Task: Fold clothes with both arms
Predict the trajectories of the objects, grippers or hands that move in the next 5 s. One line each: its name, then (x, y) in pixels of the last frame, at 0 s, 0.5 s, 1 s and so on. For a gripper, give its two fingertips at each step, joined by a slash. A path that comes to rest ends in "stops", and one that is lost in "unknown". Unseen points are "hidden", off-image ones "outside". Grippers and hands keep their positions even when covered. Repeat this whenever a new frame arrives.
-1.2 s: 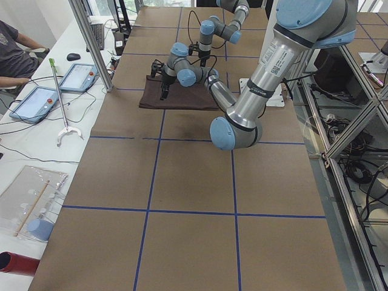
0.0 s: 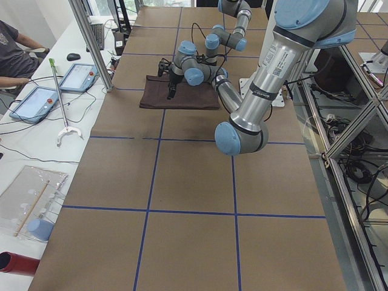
robot's left gripper: (168, 99)/(170, 88) (168, 99)/(170, 88) (168, 100)/(169, 89) (168, 100)/(169, 88) (168, 99)/(170, 88) (169, 99)/(170, 88) (170, 99)/(171, 88) (170, 98)/(171, 87) (174, 99)/(174, 87) (204, 105)/(199, 94) (220, 107)/(213, 98)
robot's right gripper: (210, 84)/(210, 75) (210, 82)/(210, 73) (210, 82)/(210, 73) (210, 83)/(210, 73) (210, 82)/(211, 73) (209, 81)/(210, 72) (209, 77)/(210, 68) (210, 72)/(211, 62) (204, 67)/(205, 58) stops

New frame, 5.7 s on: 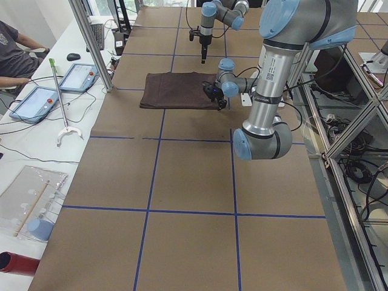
robot's left gripper: (219, 110)/(213, 102) (217, 109)/(213, 103) (216, 105)/(216, 104) (216, 103)/(216, 102) stops
robot's right gripper: (203, 64)/(203, 57) (203, 64)/(203, 57) (204, 64)/(204, 57) (210, 69)/(214, 62) (211, 78)/(219, 72) (211, 81)/(219, 75) (212, 82)/(220, 77) (213, 83)/(221, 77) (214, 83)/(219, 79) (215, 81)/(215, 81) (214, 80)/(215, 80)

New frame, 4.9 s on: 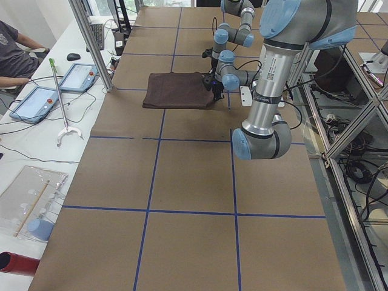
dark brown shirt: (182, 91) (186, 92) (191, 93) (194, 94) (190, 95) (186, 96) stops
robot's left gripper: (215, 101)/(215, 101) (221, 95)/(221, 95) (235, 90)/(234, 90) (223, 88)/(223, 88) (195, 89)/(195, 89) (183, 96)/(183, 96) (175, 100)/(174, 98) (145, 111)/(143, 101) (132, 117)/(133, 104) (117, 158)/(126, 143) (130, 197)/(144, 180)
robot's right gripper: (214, 81)/(214, 81) (216, 78)/(216, 77) (225, 74)/(225, 74) (211, 70)/(211, 70) (190, 75)/(190, 74) (182, 77)/(183, 77) (171, 81)/(175, 79) (149, 71)/(158, 67) (145, 46)/(152, 41) (161, 19)/(163, 14) (184, 4)/outside

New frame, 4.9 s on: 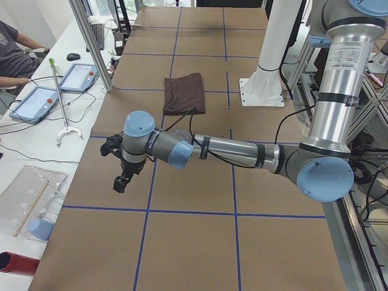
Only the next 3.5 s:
robot's left gripper: (122, 190)/(136, 174) (145, 214)/(158, 195) (162, 218)/(170, 197) (167, 209)/(175, 188) stops
robot's right gripper: (178, 7)/(177, 2) (191, 1)/outside (193, 3)/outside (194, 5)/(194, 1) (193, 2)/outside stops

